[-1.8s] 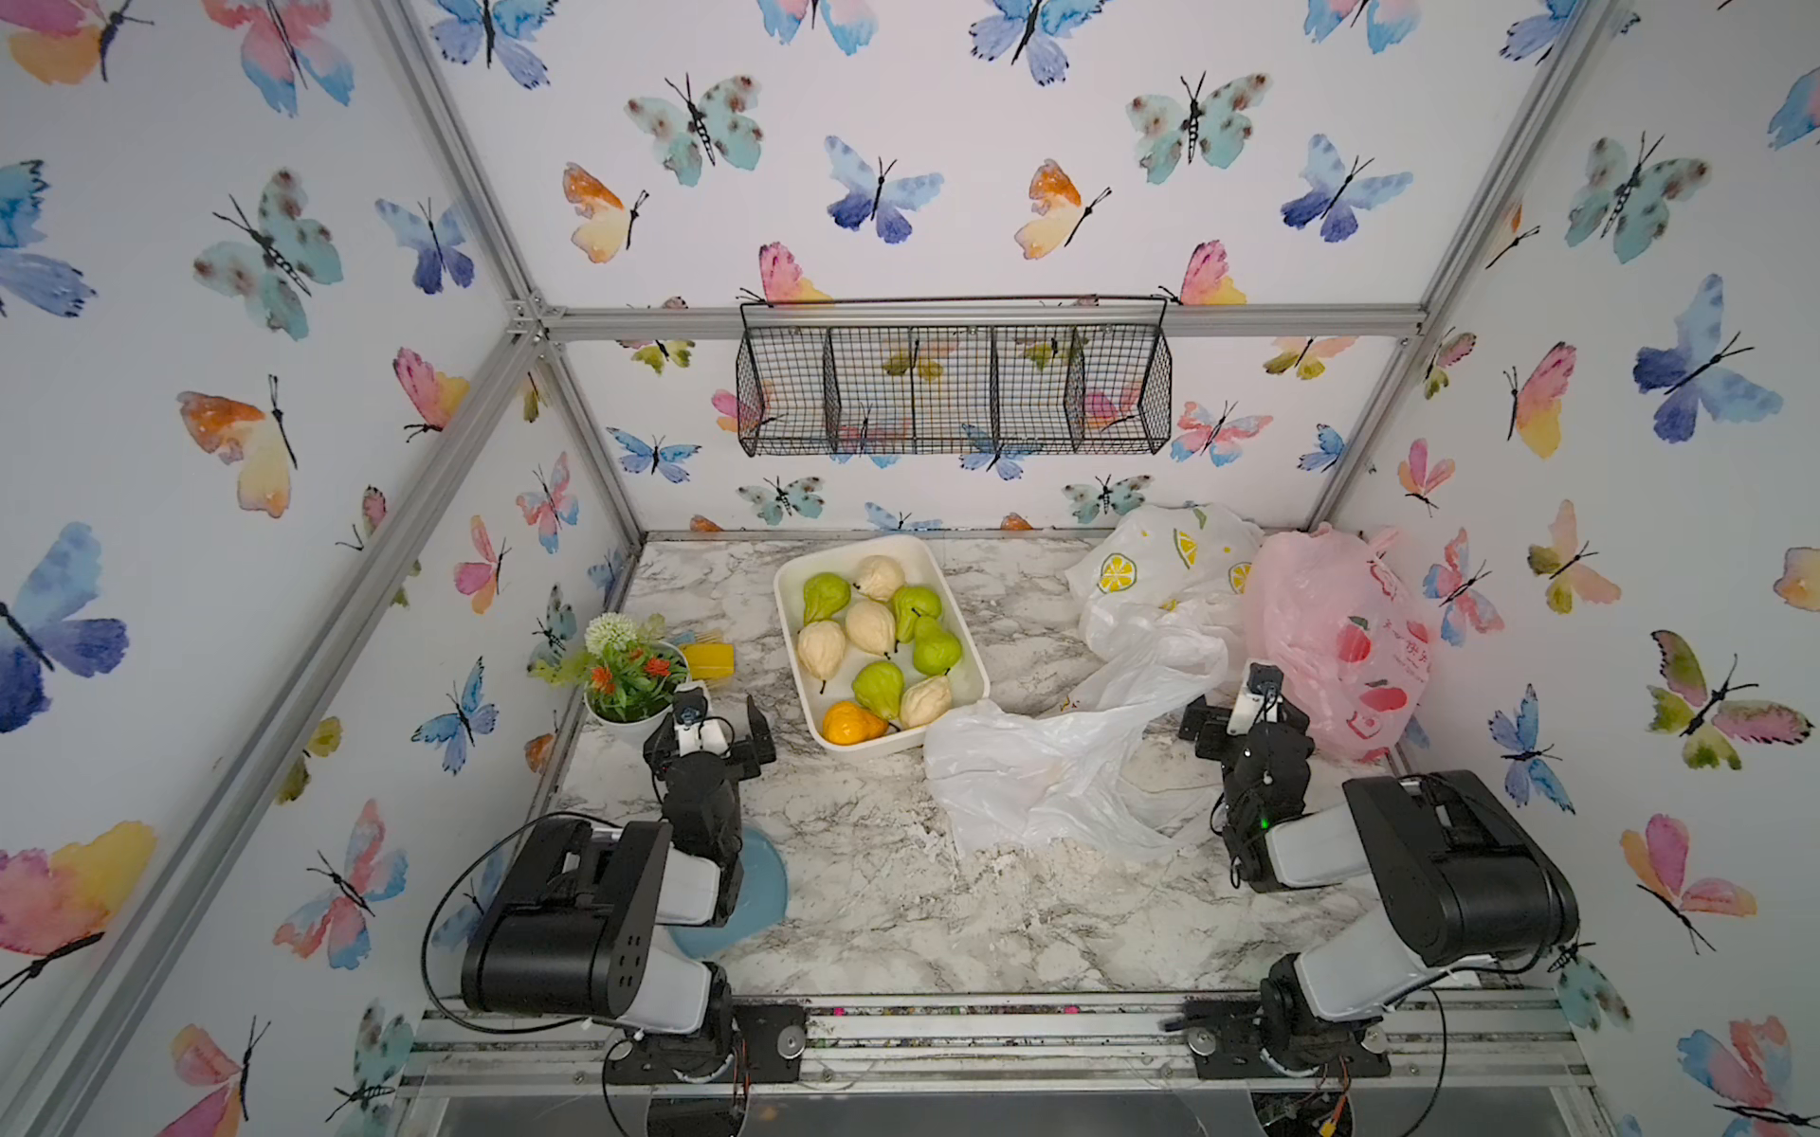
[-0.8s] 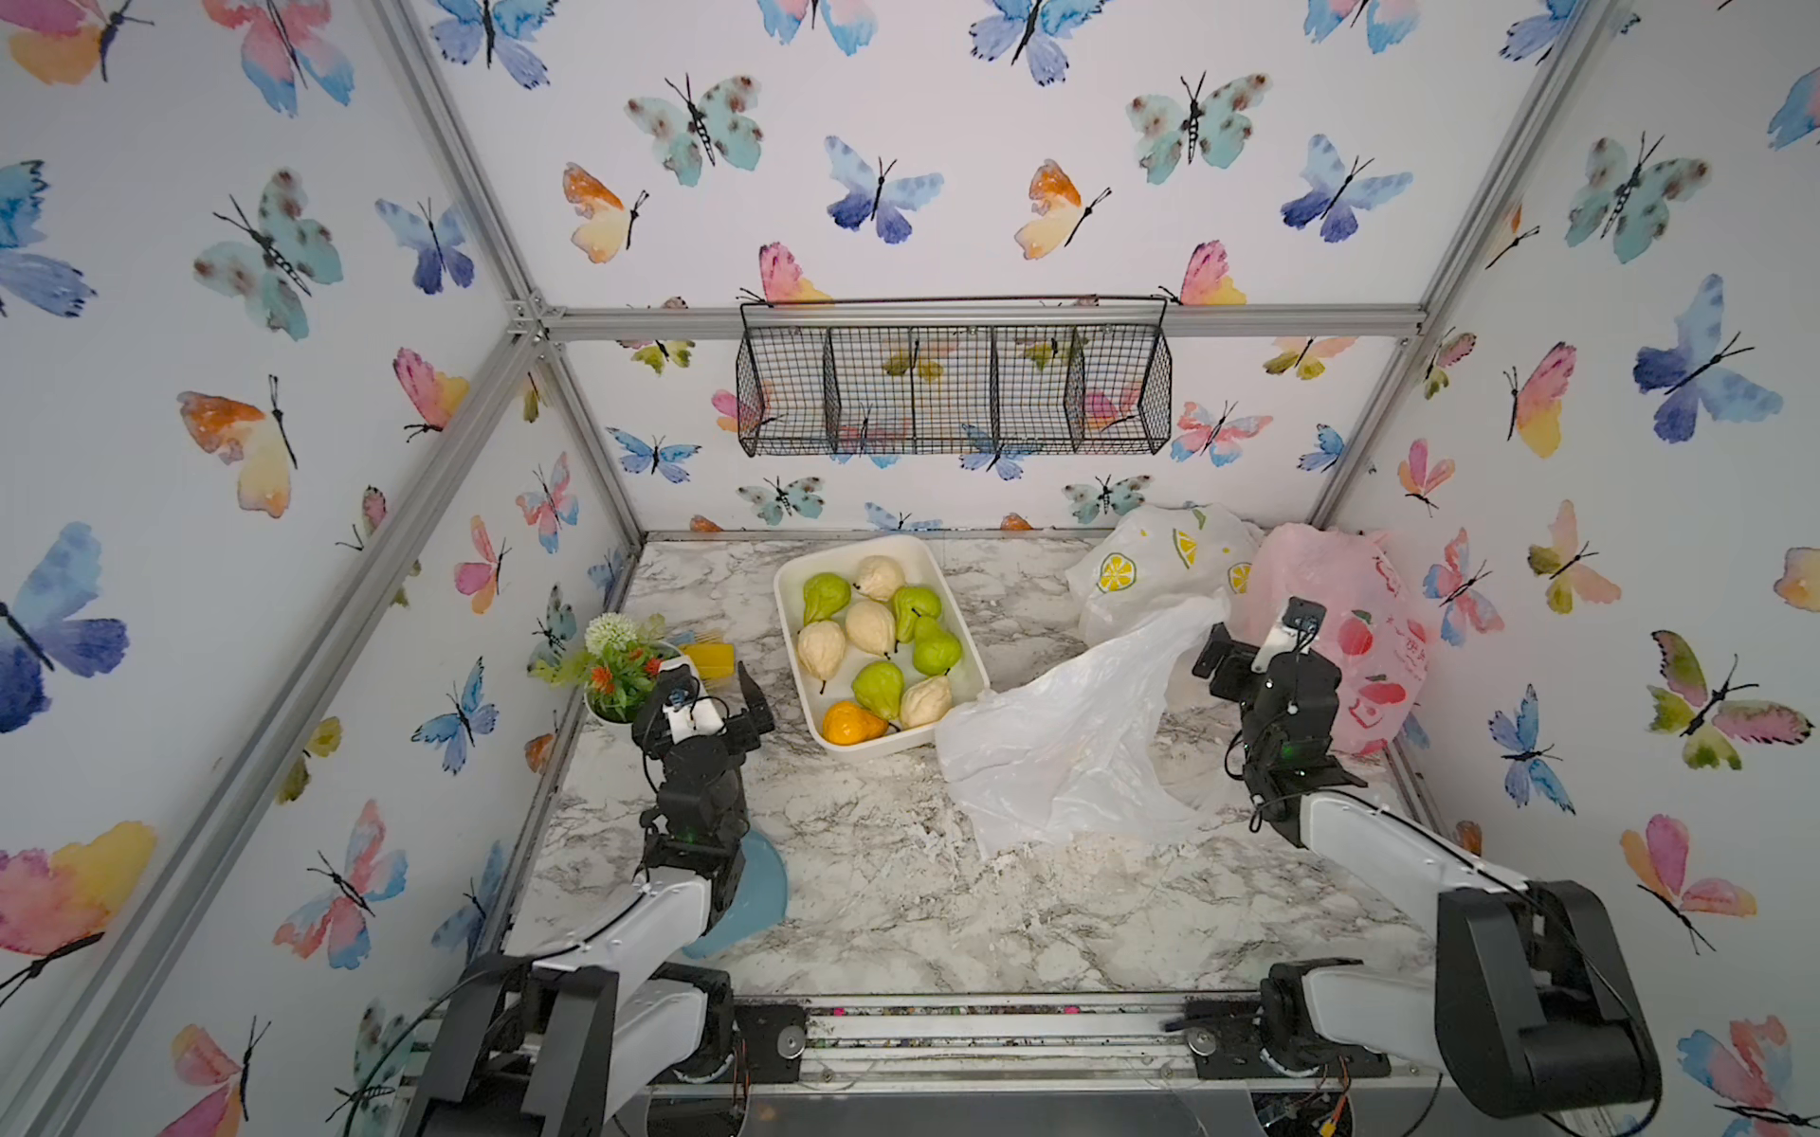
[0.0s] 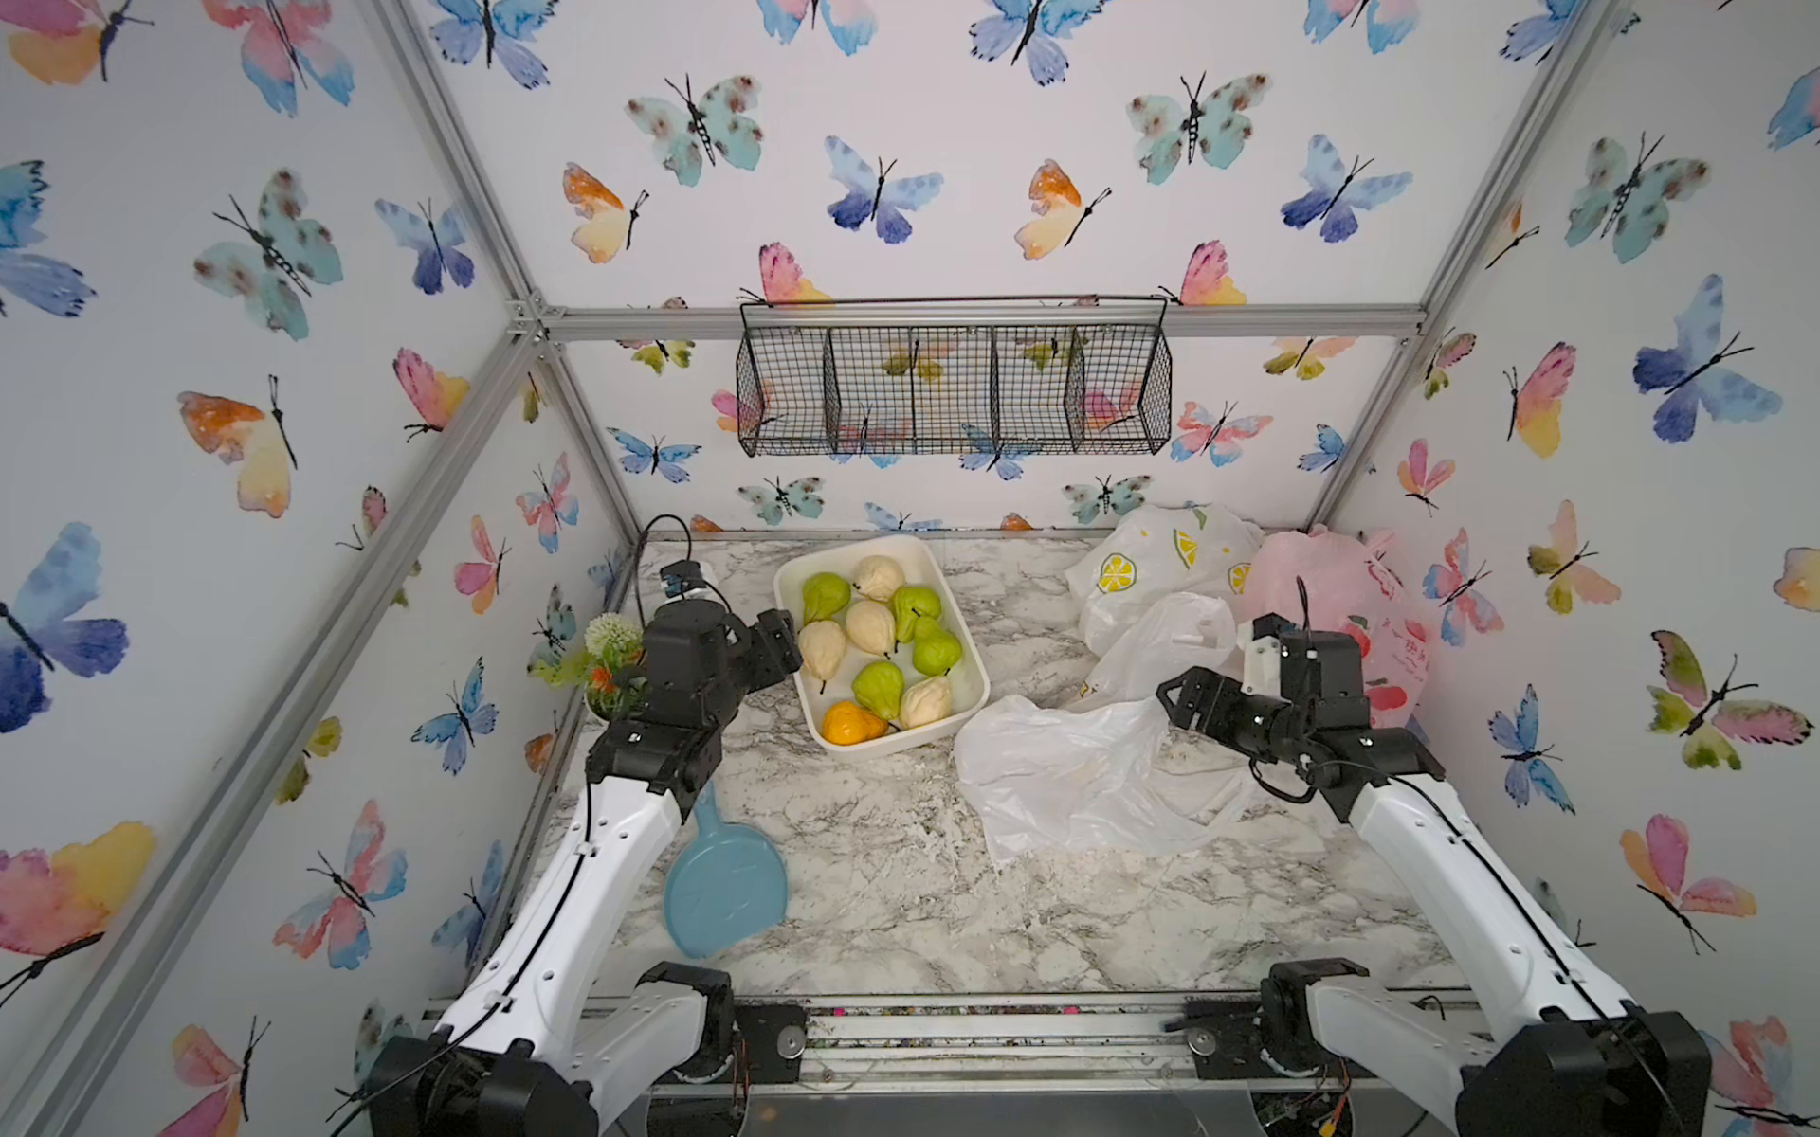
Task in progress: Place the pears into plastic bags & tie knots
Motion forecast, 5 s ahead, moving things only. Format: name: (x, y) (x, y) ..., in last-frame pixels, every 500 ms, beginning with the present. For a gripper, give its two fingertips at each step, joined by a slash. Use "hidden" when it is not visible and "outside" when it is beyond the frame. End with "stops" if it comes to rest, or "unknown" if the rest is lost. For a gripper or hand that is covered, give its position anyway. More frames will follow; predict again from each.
white printed plastic bag: (1092, 756) (1077, 738) (1061, 720) (1017, 704) (981, 661) (973, 671) (986, 647) (995, 641) (978, 679) (955, 698) (943, 685)
left gripper: (779, 614)/(802, 640) (901, 642)/(930, 665) (1022, 671)/(1058, 691) (990, 643)/(1003, 650) (957, 634)/(958, 640) (944, 628)/(944, 634) (932, 580)/(932, 586) (950, 551)/(984, 575) (993, 592)/(1040, 625) (982, 649)/(997, 663) (932, 665)/(936, 671)
right gripper: (1157, 685)/(1166, 705) (1115, 651)/(1119, 666) (1072, 618)/(1073, 627) (1108, 561)/(1109, 572) (1116, 587)/(1116, 593) (1106, 625)/(1112, 657) (1101, 619)/(1097, 652) (1091, 610)/(1081, 643) (1041, 611)/(1039, 635) (987, 600)/(990, 622) (1041, 593)/(1042, 604)

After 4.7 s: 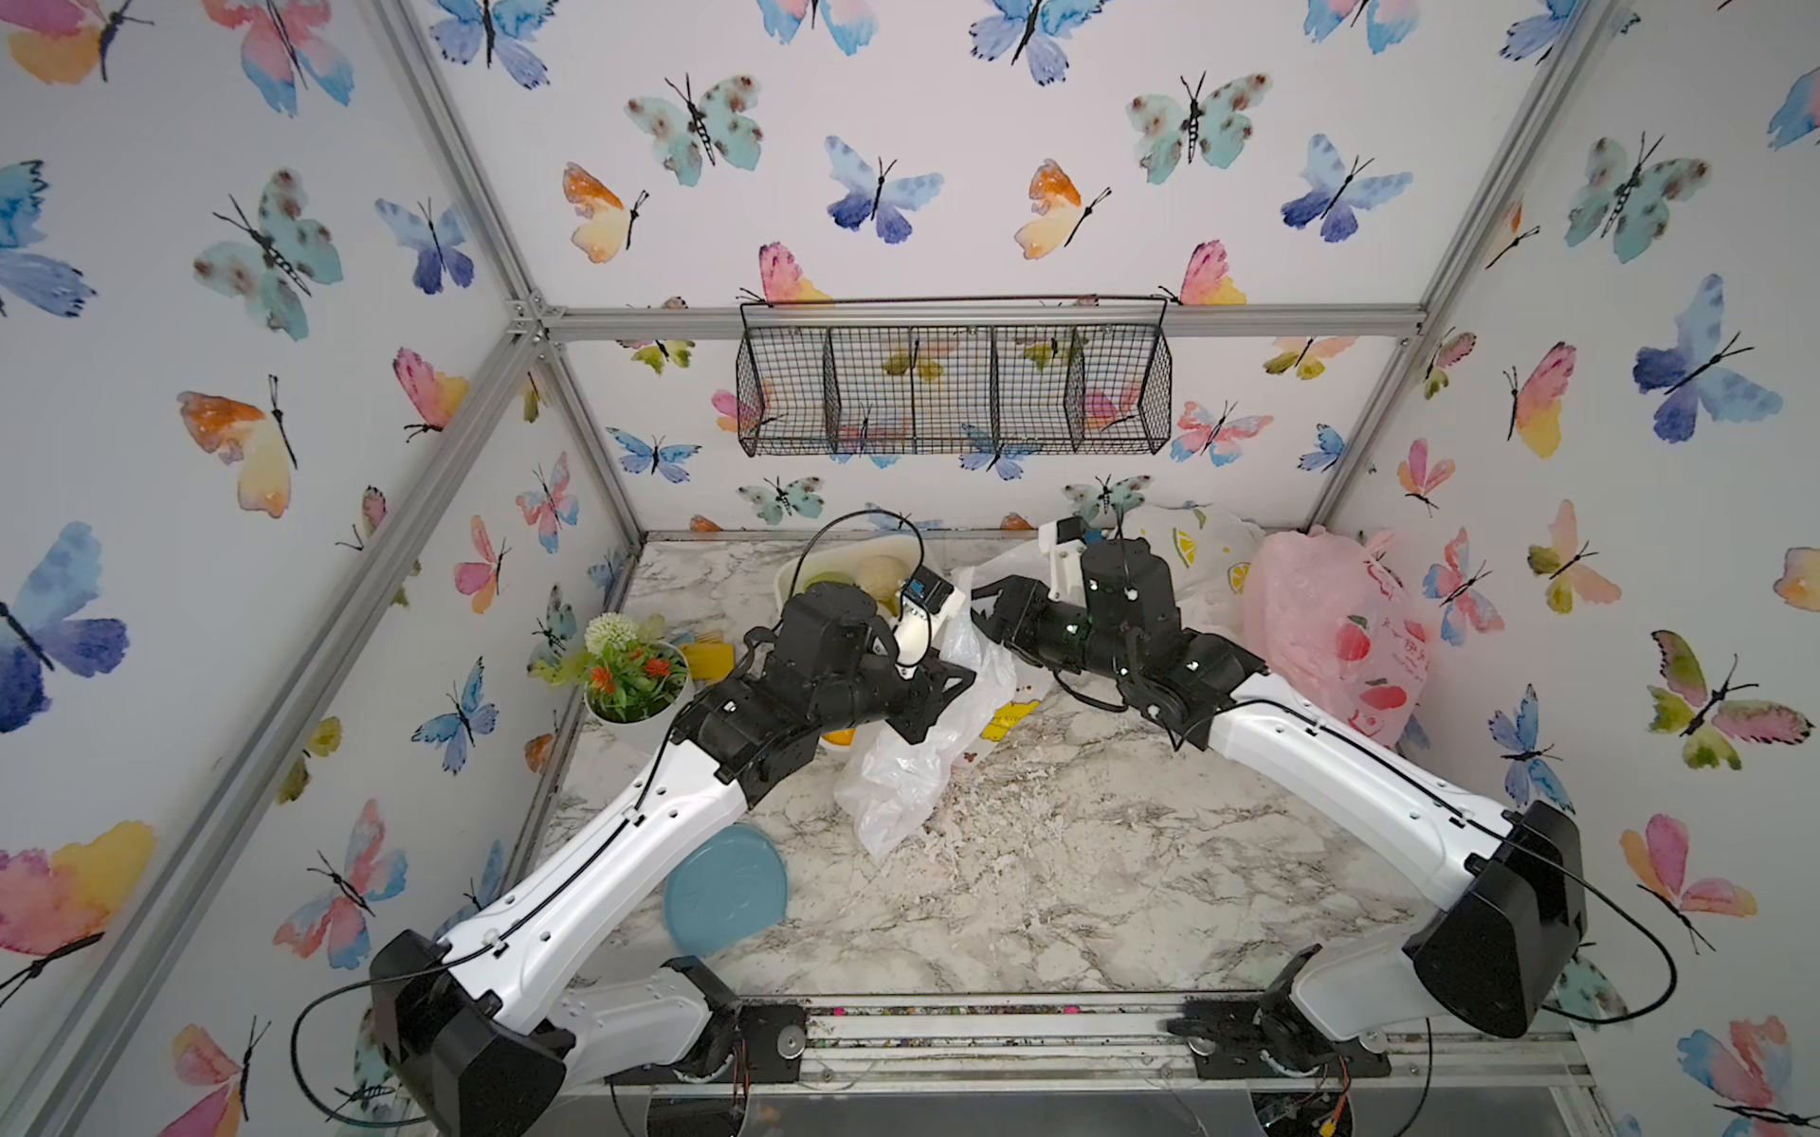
white printed plastic bag: (947, 699) (941, 679) (949, 668) (1029, 621) (1110, 698) (1097, 702) (1083, 696) (1081, 696) (1090, 702) (1115, 711) (1115, 711)
green pear: hidden hidden hidden (879, 688) (879, 688) (879, 688) (883, 685) (951, 642) (981, 634) hidden hidden
left gripper: (970, 671)/(975, 677) (914, 662)/(917, 668) (907, 655)/(915, 667) (909, 623)/(944, 676) (919, 630)/(923, 672) (905, 658)/(903, 698) (897, 671)/(892, 705) (955, 635)/(959, 662) (1007, 647)/(1007, 675) (1075, 708)/(1075, 742) (1049, 677)/(1064, 696)
right gripper: (970, 591)/(973, 614) (1063, 599)/(1063, 605) (1021, 623)/(1022, 632) (1113, 574)/(1116, 582) (1098, 593)/(1101, 602) (1065, 586)/(1068, 592) (1055, 574)/(1058, 580) (1048, 577)/(1051, 582) (1042, 585)/(1045, 590) (1046, 591)/(1049, 597) (1058, 591)/(1061, 597)

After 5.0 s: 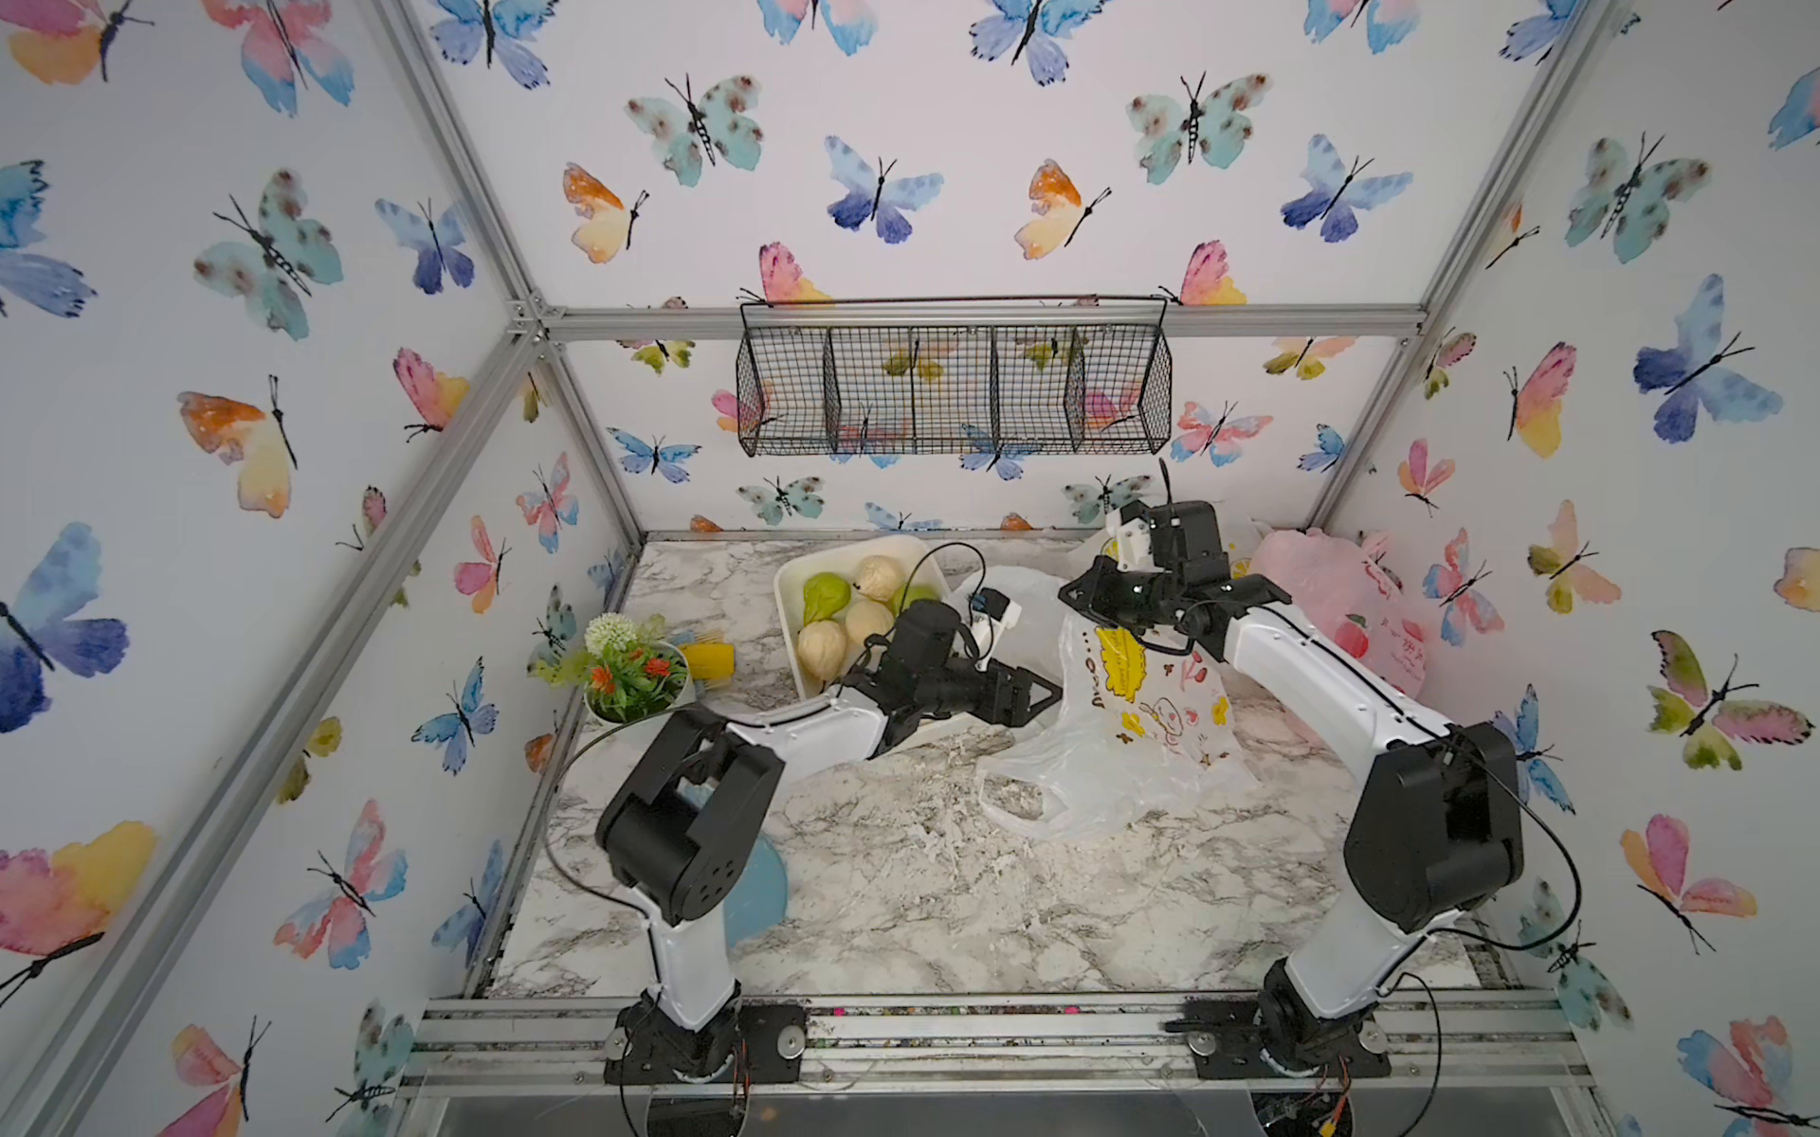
beige pear: hidden (930, 699) (930, 699) (942, 688) (993, 657) (1029, 668) hidden hidden hidden hidden hidden
green pear: hidden (936, 648) (936, 648) (938, 648) hidden hidden hidden (936, 650) (936, 648) (956, 648) (1001, 654)
left gripper: (1049, 677)/(1064, 696) (930, 642)/(936, 671) (948, 680)/(932, 713) (959, 673)/(949, 704) (995, 639)/(1004, 667) (1046, 645)/(1050, 676) (1038, 632)/(1040, 661) (977, 616)/(982, 644) (953, 628)/(950, 668) (978, 633)/(974, 670) (1026, 645)/(1022, 682)

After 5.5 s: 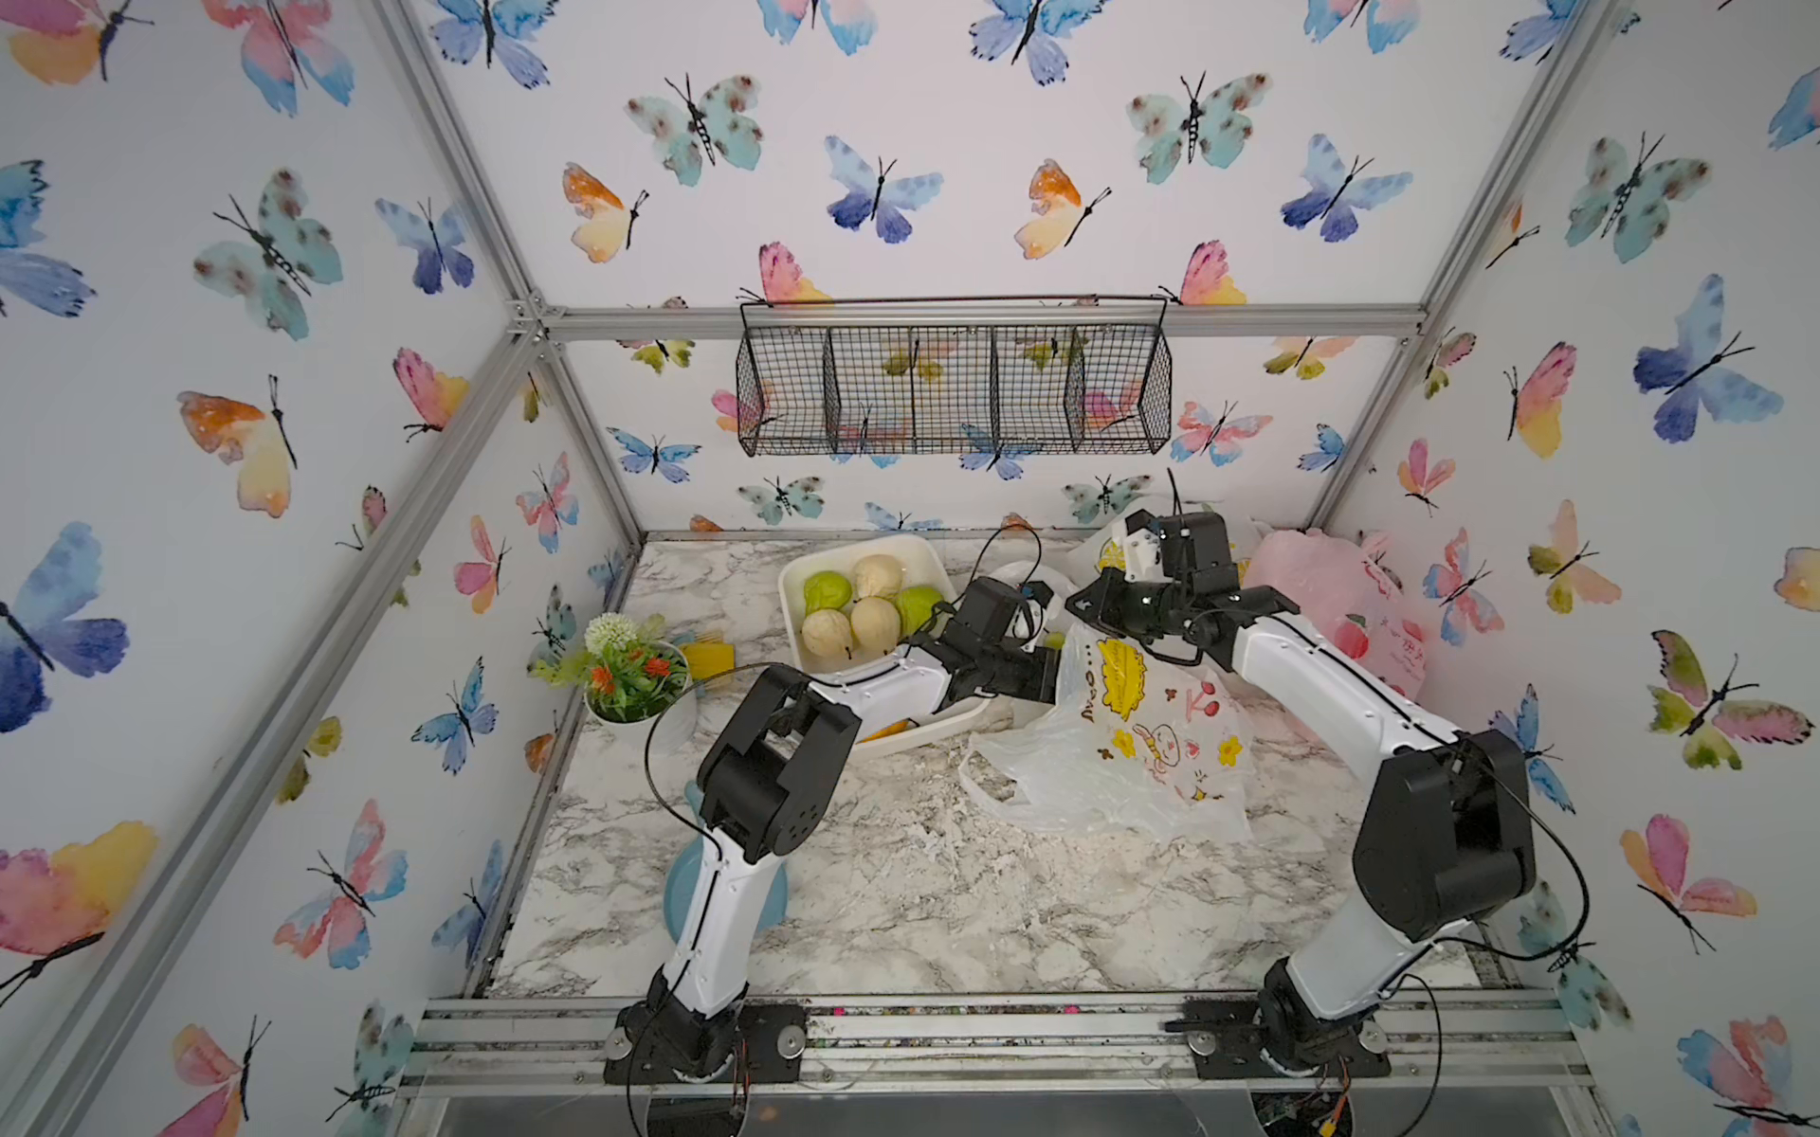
white printed plastic bag: (1109, 713) (1114, 714) (1111, 716) (1109, 718) (1109, 721) (1108, 722) (1105, 722) (1094, 720) (1076, 708) (1052, 694) (1024, 682)
left gripper: (1075, 657)/(1069, 694) (1052, 668)/(1050, 710) (983, 737)/(995, 765) (961, 765)/(974, 785) (969, 767)/(977, 781) (970, 767)/(975, 778) (970, 767)/(973, 775) (962, 748)/(966, 754) (957, 667)/(963, 673) (964, 599)/(970, 604) (964, 570)/(970, 576)
right gripper: (1064, 600)/(1066, 605) (1069, 594)/(1072, 600) (1069, 594)/(1072, 600) (1071, 578)/(1076, 592) (1074, 551)/(1081, 579) (978, 604)/(1000, 644) (974, 611)/(995, 639) (991, 606)/(996, 612) (1078, 561)/(1081, 570) (1135, 557)/(1138, 565) (1121, 560)/(1124, 568)

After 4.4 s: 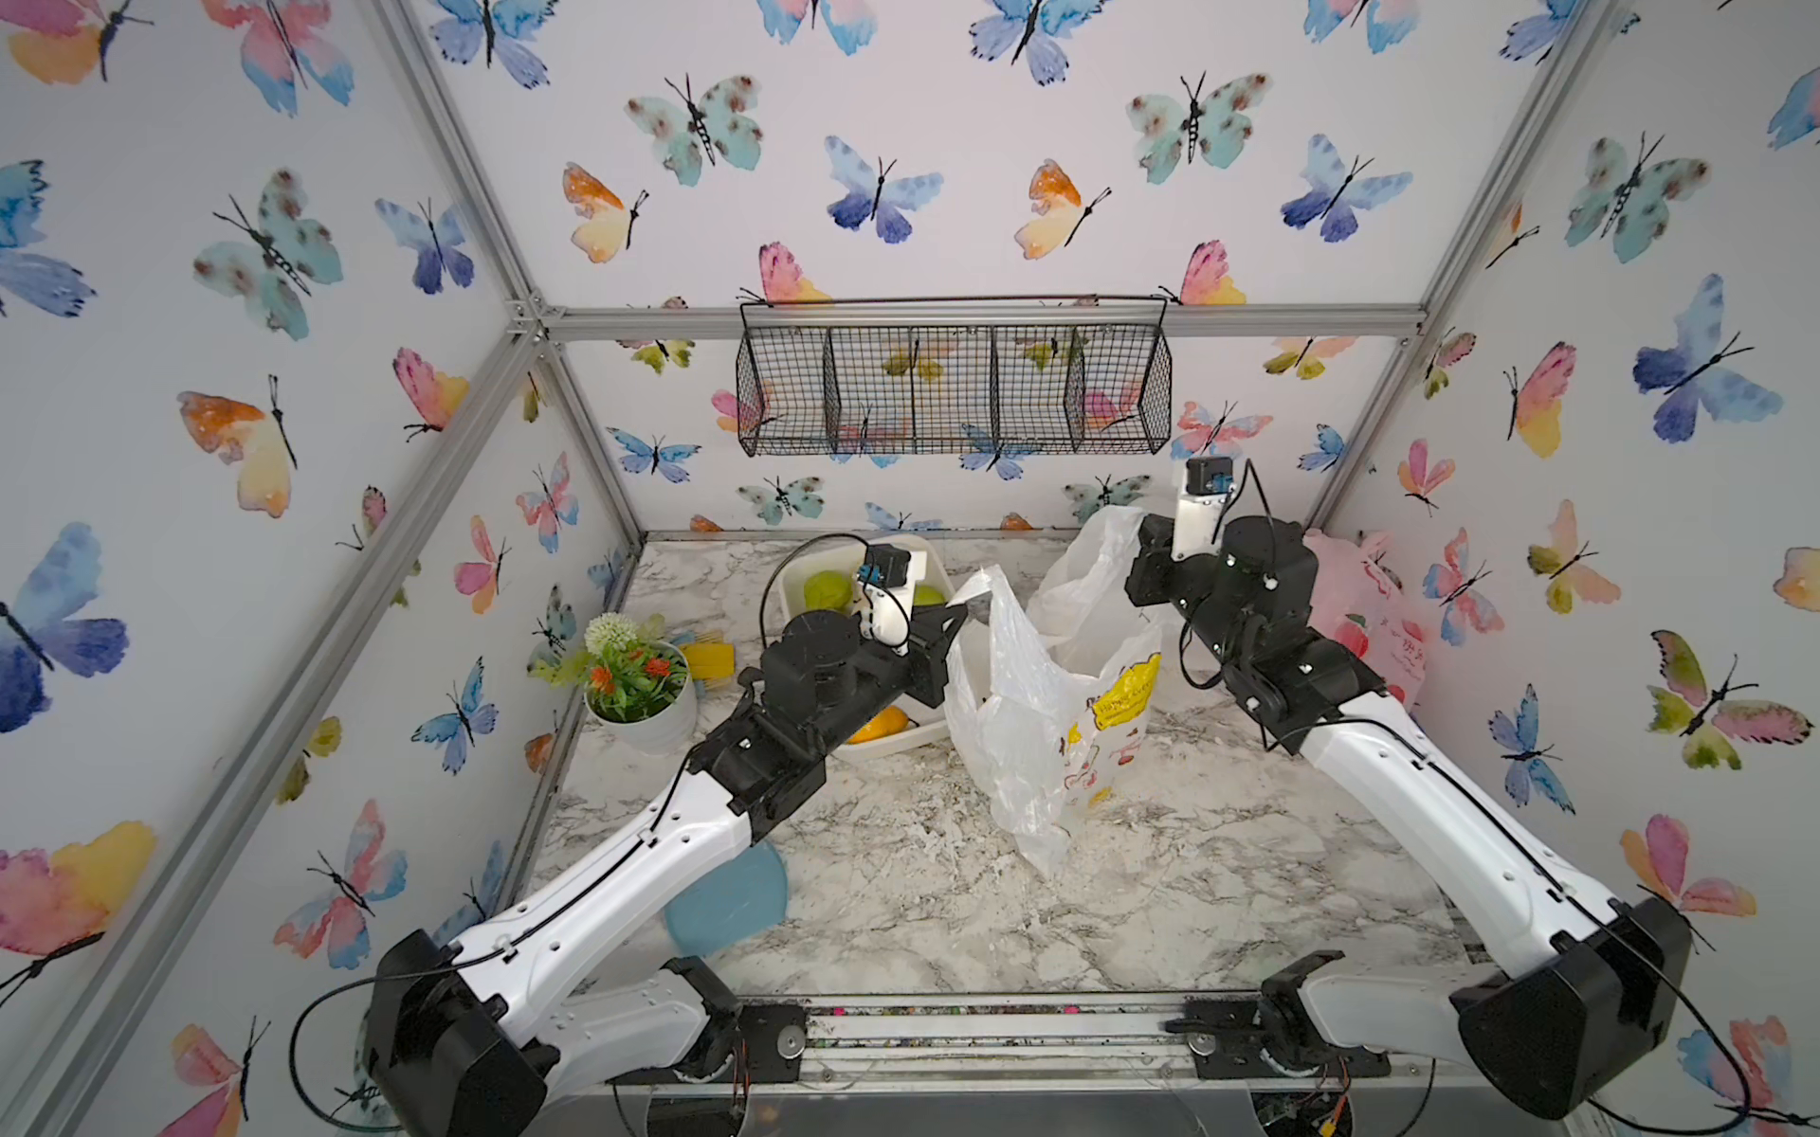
white printed plastic bag: (1058, 696) (1027, 682) (1012, 680) (1016, 691) (1025, 696) (1028, 693) (1026, 690) (1019, 689) (1011, 688) (986, 686) (956, 683)
left gripper: (964, 605)/(970, 611) (964, 571)/(970, 577) (964, 567)/(970, 572) (969, 566)/(972, 571) (922, 552)/(959, 590) (977, 570)/(1001, 592) (1019, 586)/(1026, 592) (999, 589)/(1004, 594) (979, 591)/(983, 596) (961, 580)/(962, 586) (942, 566)/(942, 571)
right gripper: (1135, 554)/(1137, 563) (1137, 566)/(1140, 574) (1055, 537)/(1057, 546) (990, 552)/(993, 561) (974, 530)/(977, 536) (964, 513)/(967, 519) (982, 513)/(984, 519) (1041, 529)/(1042, 536) (1100, 545)/(1100, 554) (1097, 558)/(1097, 566) (1079, 569)/(1079, 578)

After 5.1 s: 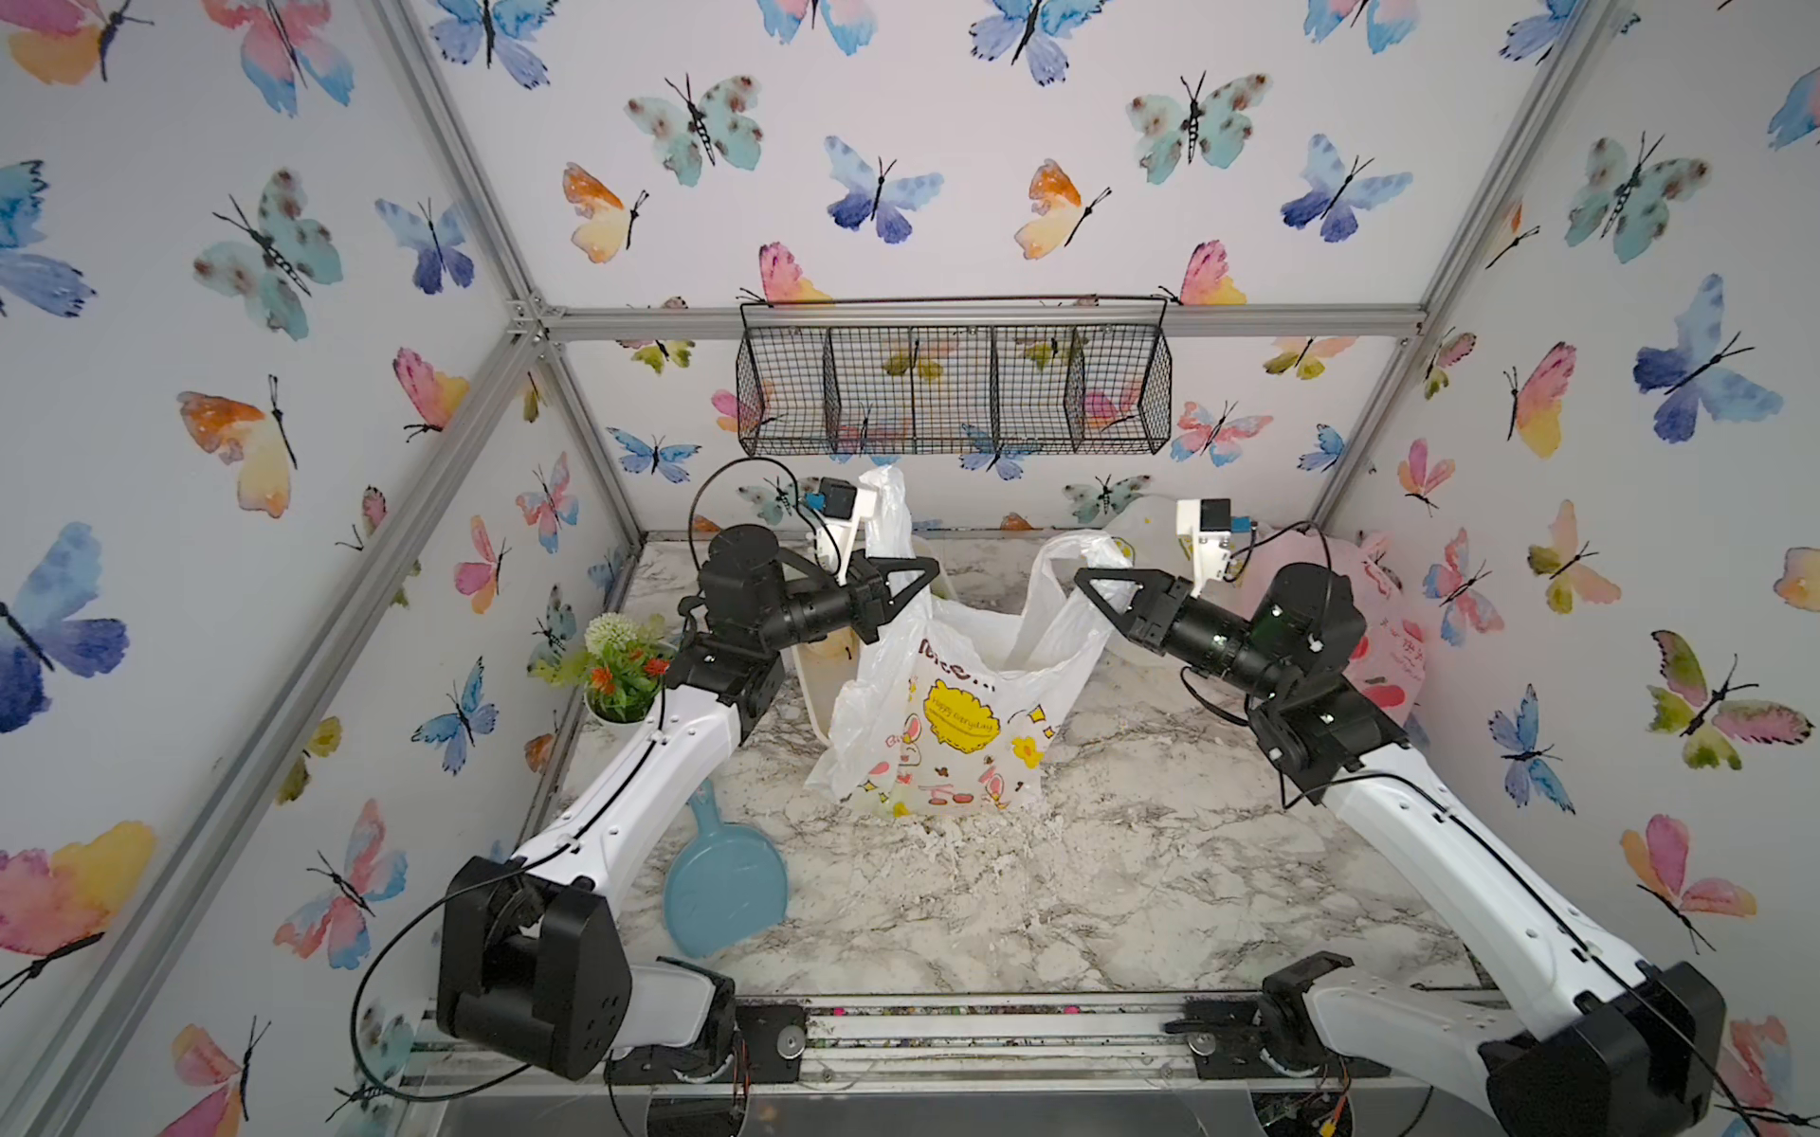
white printed plastic bag: (950, 682) (936, 680) (929, 679) (921, 679) (921, 679) (919, 682) (920, 686) (921, 690) (921, 713) stops
left gripper: (938, 563)/(938, 568) (896, 568)/(896, 573) (890, 572)/(890, 577) (893, 574)/(893, 580) (899, 574)/(899, 580) (901, 574)/(901, 583) (900, 583)/(900, 590) (899, 592)/(899, 598) (926, 621)/(928, 627) (901, 628)/(904, 634) (907, 628)/(910, 634)
right gripper: (1075, 571)/(1075, 580) (1075, 571)/(1075, 578) (1022, 596)/(1022, 605) (995, 586)/(1001, 600) (975, 551)/(978, 557) (970, 560)/(973, 571) (989, 578)/(991, 589) (1009, 596)/(1009, 608) (965, 632)/(967, 641) (964, 651)/(973, 668) (978, 563)/(947, 608)

